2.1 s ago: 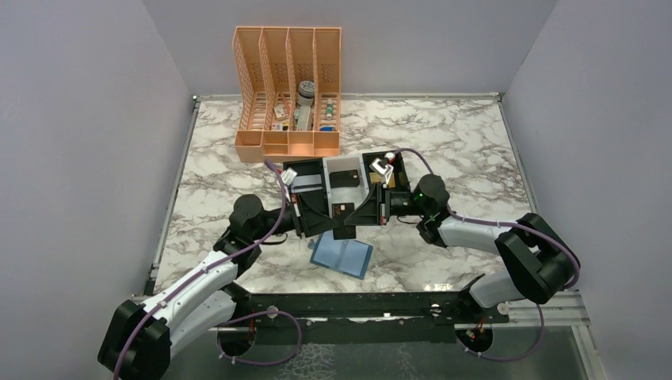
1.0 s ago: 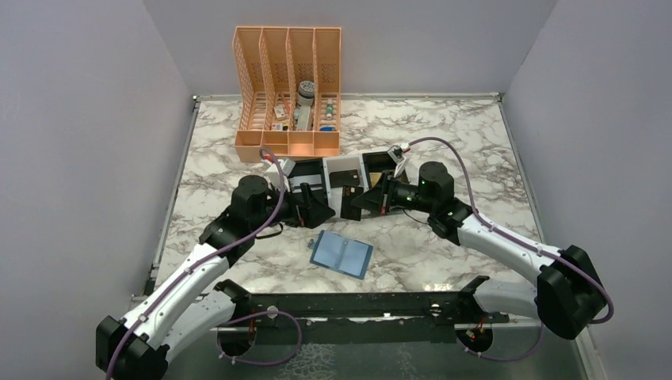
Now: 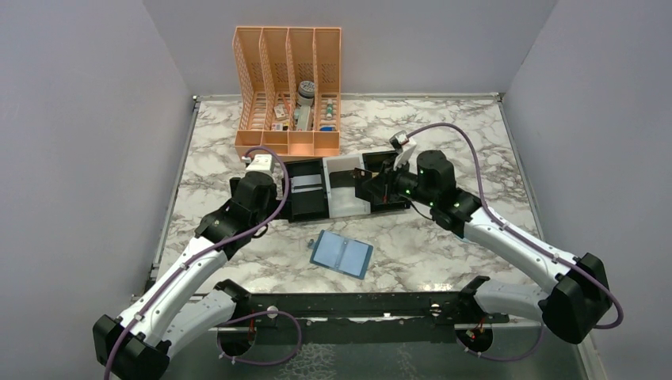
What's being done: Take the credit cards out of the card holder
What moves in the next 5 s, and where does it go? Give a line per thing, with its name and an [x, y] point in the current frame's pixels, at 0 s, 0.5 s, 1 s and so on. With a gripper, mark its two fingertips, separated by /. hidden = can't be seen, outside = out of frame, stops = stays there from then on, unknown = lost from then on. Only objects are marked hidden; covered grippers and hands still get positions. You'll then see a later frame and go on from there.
black credit card: [364, 186] [361, 183] hidden hidden hidden hidden hidden hidden hidden [342, 176] [342, 176]
robot's left gripper: [255, 200]/[288, 201] [235, 203]/[268, 197] [232, 202]/[265, 195] [231, 202]/[265, 195] [232, 202]/[265, 195] [231, 203]/[264, 196] [232, 203]/[265, 197] [235, 204]/[268, 199] stops
robot's right gripper: [363, 184]/[364, 184] [353, 176]/[354, 175] [353, 176]/[354, 175] [344, 172]/[344, 171] [342, 175]/[343, 172] [342, 180]/[345, 170] [339, 182]/[344, 175] [340, 195]/[342, 194] [344, 188]/[347, 187] [343, 184]/[346, 183] [365, 166]/[371, 165]

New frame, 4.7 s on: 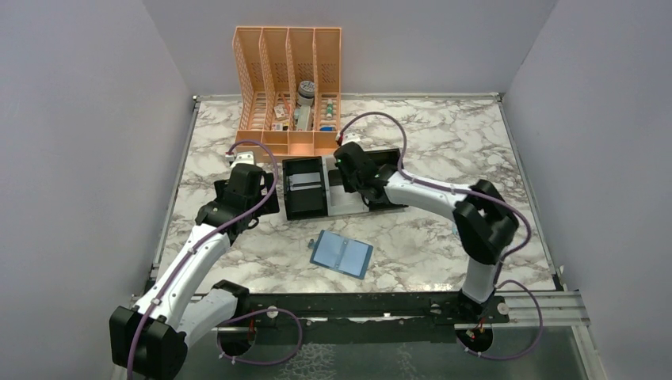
robot's left gripper: [237, 205]/[270, 200] [240, 205]/[272, 201] [241, 205]/[273, 201] [241, 205]/[273, 202] [242, 206]/[275, 203] [243, 207]/[275, 204] [246, 207]/[278, 204] [291, 213]/[315, 215] [315, 240]/[336, 246] [313, 248]/[330, 252] [319, 249]/[329, 252]
robot's right gripper: [347, 181]/[351, 179] [378, 175]/[383, 174] [375, 186]/[380, 185] [375, 178]/[380, 177] [376, 175]/[380, 174] [373, 170]/[378, 169] [376, 166]/[381, 165] [375, 210]/[382, 209] [362, 253]/[367, 254] [358, 257]/[363, 259] [350, 246]/[351, 246]

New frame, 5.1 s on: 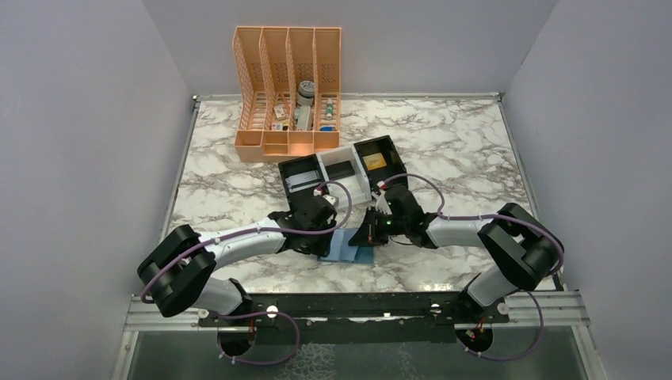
robot's left gripper: [319, 249]/[329, 252] [321, 245]/[338, 249] [320, 240]/[339, 242] [326, 244]/[340, 246] [333, 243]/[347, 244] [316, 244]/[335, 245] [319, 239]/[339, 240] [324, 241]/[335, 242] [328, 243]/[330, 243] [329, 244]/[342, 247] [332, 245]/[336, 246]

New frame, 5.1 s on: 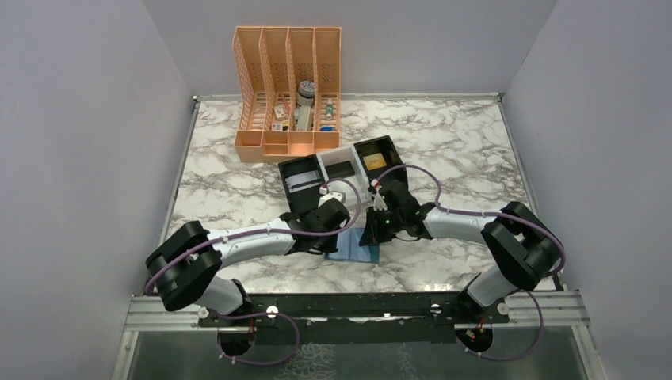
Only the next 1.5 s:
robot's left gripper: [333, 245]/[337, 246] [347, 244]/[349, 244] [320, 244]/[336, 245] [304, 218]/[337, 222]
robot's right gripper: [360, 243]/[361, 243] [360, 243]/[362, 243] [363, 234]/[375, 231] [386, 191]/[407, 186]

